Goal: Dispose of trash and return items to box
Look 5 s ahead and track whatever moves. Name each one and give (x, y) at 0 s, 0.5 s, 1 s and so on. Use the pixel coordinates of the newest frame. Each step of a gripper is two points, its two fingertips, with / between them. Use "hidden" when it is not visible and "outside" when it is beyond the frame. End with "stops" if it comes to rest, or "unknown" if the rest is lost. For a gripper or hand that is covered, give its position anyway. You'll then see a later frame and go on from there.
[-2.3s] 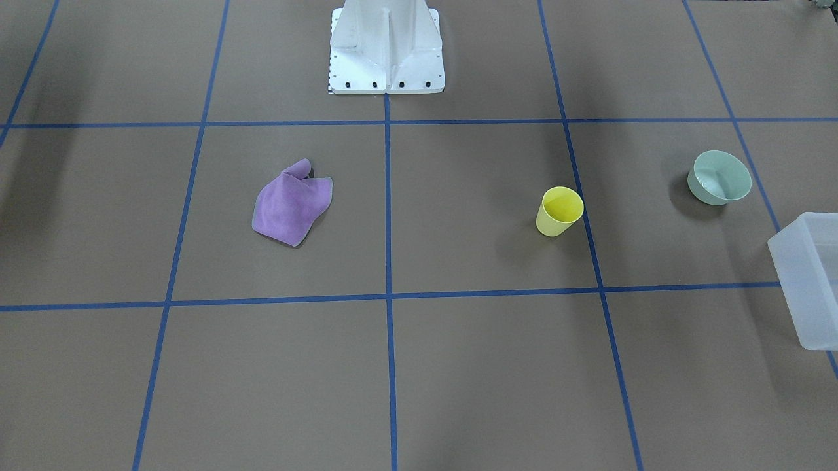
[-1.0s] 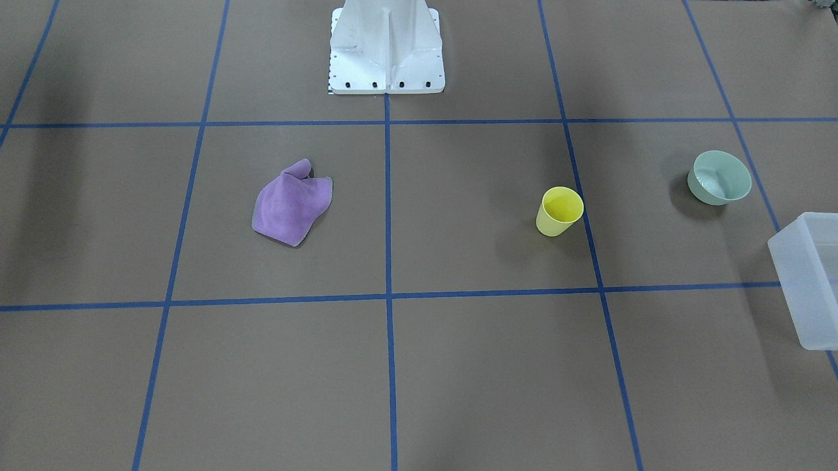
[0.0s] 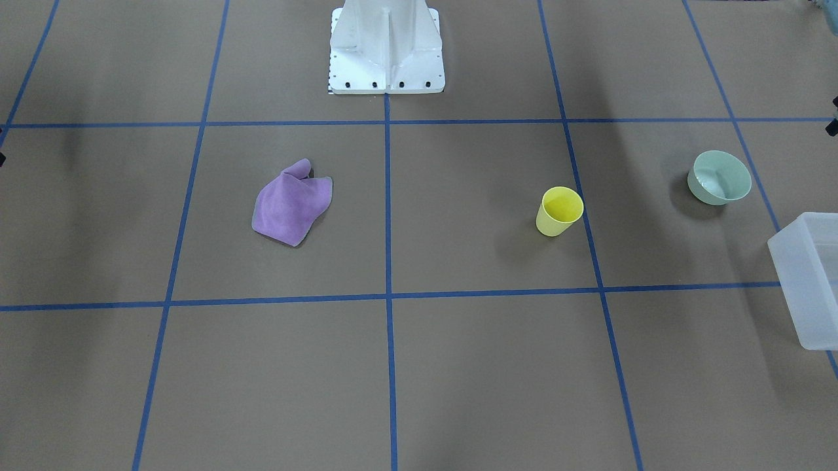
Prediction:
pale green bowl: (719, 178) (719, 178) (719, 178) (719, 178) (714, 177) (708, 177) hidden hidden hidden hidden (835, 271)
robot's left gripper: outside/(829, 135) (831, 153)/(789, 152) (804, 167)/(763, 167) (781, 173)/(742, 172) (748, 184)/(731, 183) (728, 180)/(726, 180) (749, 175)/(748, 175) outside outside outside outside
robot's right gripper: outside (15, 166)/outside (18, 168)/outside (17, 169)/outside (17, 170)/outside (18, 172)/outside (19, 172)/outside stops

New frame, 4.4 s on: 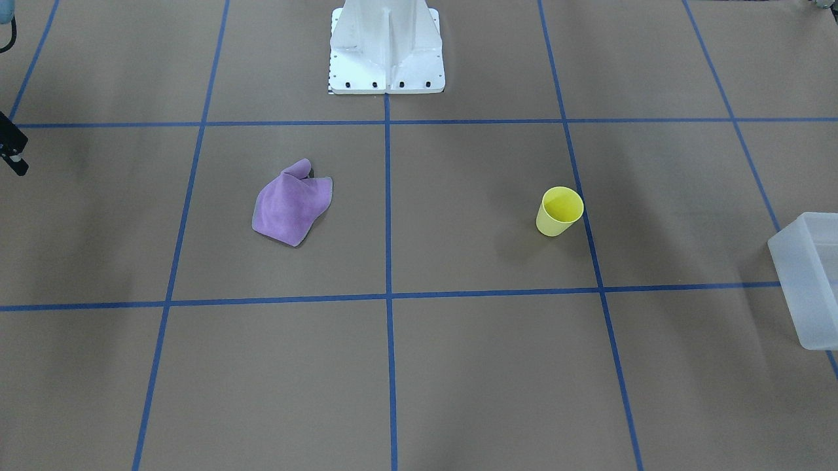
yellow cup: (559, 211) (559, 211) (559, 211) (559, 211) (559, 211) (559, 211) (559, 211) (569, 209) (582, 207) (593, 205) hidden
robot's left gripper: outside outside outside outside (836, 239)/(783, 234) (665, 220)/(619, 218) (615, 211)/(572, 209) (581, 209)/(561, 208) (568, 207)/(566, 207) (637, 204)/(636, 204) (785, 211)/(783, 211)

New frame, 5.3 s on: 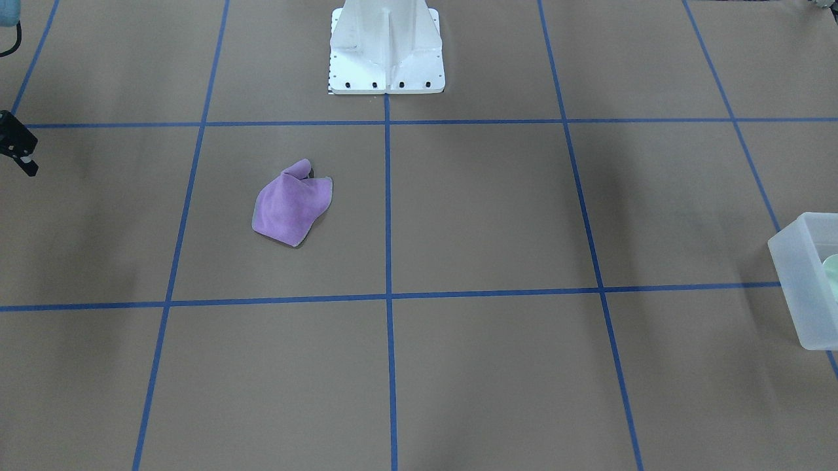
robot's right gripper: (33, 173)/outside (35, 172)/outside (37, 175)/outside (37, 176)/outside (41, 178)/outside (54, 180)/outside (102, 184)/(46, 189) (209, 174)/(157, 176) (302, 164)/(253, 161) (312, 173)/(269, 168) (301, 179)/(277, 176)

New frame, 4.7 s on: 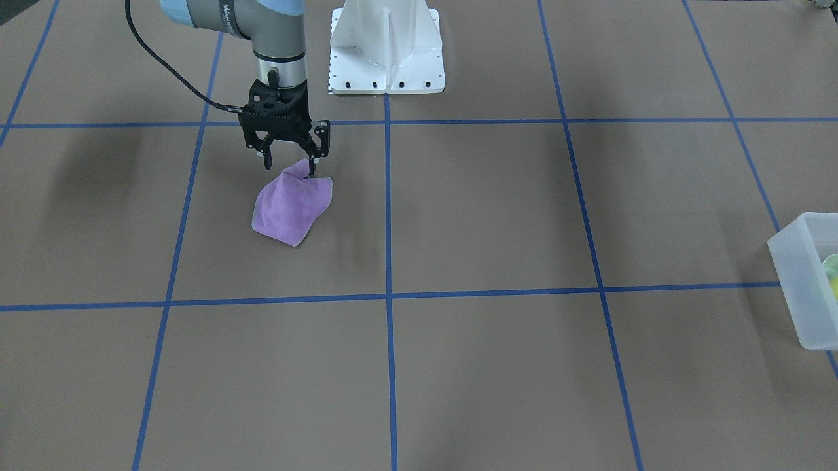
purple cloth: (291, 204) (291, 204) (290, 205) (288, 207) (224, 209) (90, 196) hidden hidden hidden hidden hidden
robot's right gripper: (311, 175)/(271, 170) (292, 182)/(281, 181) (284, 186)/(278, 185) (276, 187)/(275, 187) (215, 188)/(214, 188) (25, 186)/(24, 186) outside outside outside outside outside

